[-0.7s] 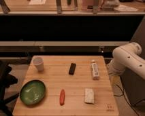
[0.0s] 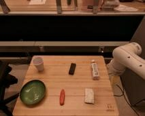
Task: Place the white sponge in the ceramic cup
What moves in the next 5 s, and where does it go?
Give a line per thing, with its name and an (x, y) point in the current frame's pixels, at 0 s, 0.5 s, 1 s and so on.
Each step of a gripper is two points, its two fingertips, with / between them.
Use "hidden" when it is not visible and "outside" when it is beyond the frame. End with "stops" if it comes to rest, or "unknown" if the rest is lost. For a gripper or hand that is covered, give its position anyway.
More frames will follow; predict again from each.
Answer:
robot's right gripper: (113, 85)/(109, 69) (113, 85)/(109, 69) (113, 85)/(109, 69) (112, 87)/(108, 70) (108, 90)/(103, 73) (104, 93)/(98, 76) (102, 95)/(95, 79) (101, 98)/(93, 82) (101, 100)/(92, 84) (100, 101)/(90, 86) (99, 103)/(89, 88)

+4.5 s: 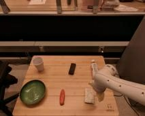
white sponge: (89, 96) (89, 96) (90, 97) (90, 98) (90, 98) (90, 99) (90, 99) (90, 100) (91, 101) (91, 101) (91, 102)
robot's right gripper: (100, 101)/(90, 86) (99, 103)/(89, 88) (99, 105)/(88, 91) (99, 107)/(88, 93) (99, 109)/(87, 94) (99, 110)/(87, 96) (99, 111)/(88, 97) (97, 111)/(89, 100) (94, 108)/(91, 104) (93, 107)/(92, 105) (94, 107)/(93, 106)

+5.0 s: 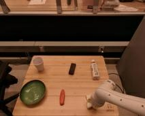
white sponge: (91, 102) (91, 102) (91, 103) (91, 103) (92, 104) (92, 104) (92, 105) (92, 105) (92, 106) stops
robot's right gripper: (94, 107)/(93, 106) (95, 109)/(91, 104) (94, 108)/(92, 106) (94, 108)/(92, 106) (94, 108)/(92, 106) (94, 108)/(92, 106) (94, 108)/(93, 106) (94, 109)/(93, 107) (95, 110)/(93, 108) (96, 112)/(91, 106) (97, 114)/(91, 106)

